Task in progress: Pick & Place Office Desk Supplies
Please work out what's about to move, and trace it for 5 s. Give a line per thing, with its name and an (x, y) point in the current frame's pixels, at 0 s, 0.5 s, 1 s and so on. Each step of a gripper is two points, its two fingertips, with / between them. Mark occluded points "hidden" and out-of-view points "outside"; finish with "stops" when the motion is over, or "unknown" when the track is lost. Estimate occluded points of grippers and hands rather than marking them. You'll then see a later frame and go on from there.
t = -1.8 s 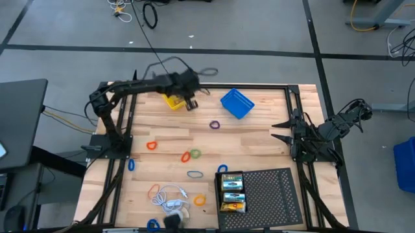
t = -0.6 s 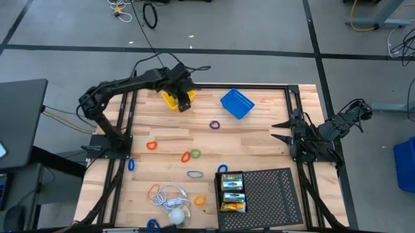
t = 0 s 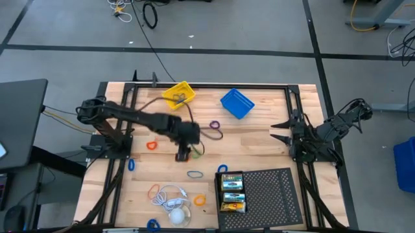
thin light blue rubber band: (195, 174) (195, 174) (195, 174) (195, 174) (197, 174) (197, 174) (198, 175) (198, 173) hidden (196, 113) (187, 103)
robot's left gripper: (192, 143)/(192, 150) (196, 167)/(194, 174) (197, 168)/(196, 175) (198, 170)/(198, 171) (200, 168)/(200, 168) (198, 171)/(198, 173) (197, 169)/(195, 176) (194, 172)/(194, 172) (192, 152)/(192, 152) (196, 125)/(196, 125) (183, 91)/(183, 91)

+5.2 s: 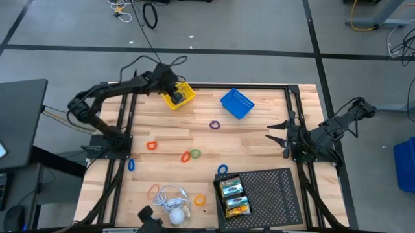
robot's left gripper: (178, 89)/(178, 89) (178, 95)/(179, 96) (178, 92)/(181, 97) (176, 91)/(180, 97) (178, 89)/(182, 98) (185, 86)/(189, 96) (199, 98)/(200, 109) (212, 120)/(209, 130) (215, 124)/(211, 132) (214, 127)/(213, 129) (211, 120)/(211, 121)
robot's right gripper: (265, 136)/(266, 127) (265, 135)/(266, 127) (263, 135)/(265, 127) (261, 131)/(264, 123) (264, 124)/(268, 116) stops

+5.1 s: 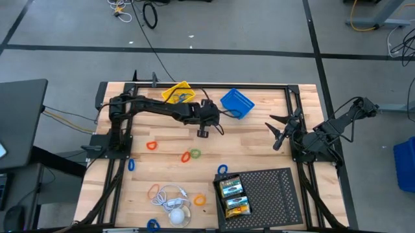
purple hair tie: hidden hidden (225, 103) (229, 105) (234, 106) (239, 107) stops
green hair tie: (195, 153) (195, 153) (195, 153) (195, 153) (195, 153) (195, 153) (195, 153) (195, 153) (198, 151) (203, 141) (220, 114)
robot's left gripper: (212, 118)/(212, 119) (224, 110)/(224, 110) (227, 104)/(227, 104) (230, 107)/(229, 108) (232, 103)/(231, 108) (225, 102)/(224, 110) (201, 135)/(200, 141) (198, 146)/(197, 152) (200, 148)/(199, 152) (201, 135)/(201, 135) (222, 109)/(222, 110)
robot's right gripper: (264, 123)/(269, 116) (264, 123)/(269, 116) (264, 124)/(268, 117) (264, 124)/(268, 117) (264, 125)/(268, 117) (263, 125)/(268, 118) (262, 128)/(266, 120) (262, 130)/(265, 122) (261, 131)/(264, 124) (260, 130)/(264, 122) (254, 123)/(257, 115)

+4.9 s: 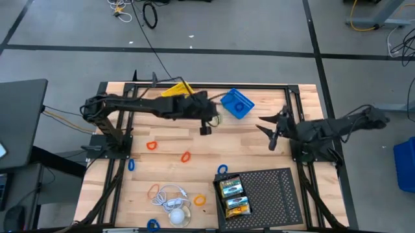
green hair tie: (217, 119) (230, 95) (233, 90) (234, 89) (236, 89) (237, 89) (235, 92) (233, 97) (236, 100) stops
robot's left gripper: (218, 113)/(218, 114) (228, 90)/(228, 90) (232, 84)/(232, 84) (233, 83)/(233, 84) (236, 87)/(236, 87) (230, 83)/(231, 88) (215, 84)/(217, 91) (209, 86)/(211, 93) (200, 97)/(201, 104) (192, 129)/(193, 135) (191, 141)/(192, 147)
robot's right gripper: (256, 125)/(259, 118) (247, 107)/(249, 100) (237, 97)/(239, 91) (234, 95)/(236, 89) (235, 93)/(236, 88) (237, 91)/(238, 90) (235, 96)/(235, 95) (231, 98)/(232, 97) (232, 102)/(234, 97) (228, 102)/(228, 96) (236, 111)/(237, 103)

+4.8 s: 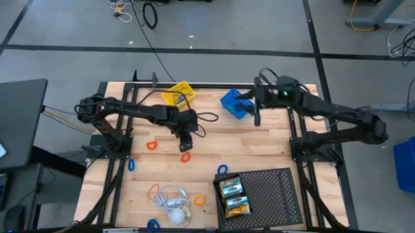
red-orange hair tie: (185, 157) (185, 157) (184, 157) (183, 151) hidden hidden (228, 95) (231, 97) (233, 98) stops
robot's left gripper: (191, 137)/(192, 143) (189, 148)/(192, 153) (189, 148)/(191, 153) (193, 146)/(193, 147) (202, 128)/(202, 128) (230, 105)/(230, 105) (235, 93)/(235, 93) (238, 96)/(238, 96) (240, 96)/(240, 96) (240, 96)/(240, 97) (234, 81)/(231, 88)
robot's right gripper: (233, 106)/(233, 98) (237, 116)/(238, 108) (237, 117)/(238, 109) (237, 117)/(238, 109) (237, 115)/(238, 108) (239, 106)/(241, 98) (242, 99)/(243, 90) (238, 100)/(238, 91) (237, 100)/(236, 91) (235, 97)/(235, 96) (235, 96)/(235, 95)

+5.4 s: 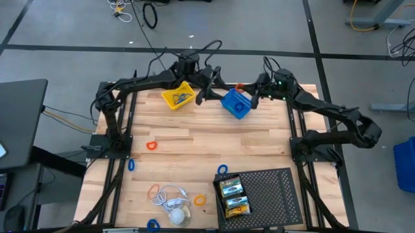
red-orange hair tie: (239, 88) (238, 93) (235, 100) (232, 105) stops
yellow-orange hair tie: (200, 200) (200, 200) (200, 200) (200, 200) (200, 200) (200, 200) (200, 200) (200, 200) (200, 198) (201, 188) (204, 171)
robot's left gripper: (230, 88)/(225, 97) (226, 93)/(222, 102) (217, 94)/(215, 104) (212, 100)/(210, 109) (207, 139)/(204, 147) (202, 167)/(198, 175) (204, 179)/(201, 188) (205, 195)/(201, 203) (205, 192)/(203, 200) (203, 192)/(203, 192) (207, 166)/(206, 167)
robot's right gripper: (241, 88)/(241, 87) (238, 91)/(239, 90) (239, 98)/(240, 96) (237, 98)/(239, 92) (232, 94)/(232, 87) (239, 118)/(239, 109) (239, 127)/(240, 118) (241, 131)/(242, 122) (242, 134)/(243, 125) (242, 134)/(243, 124) (241, 129)/(242, 120)

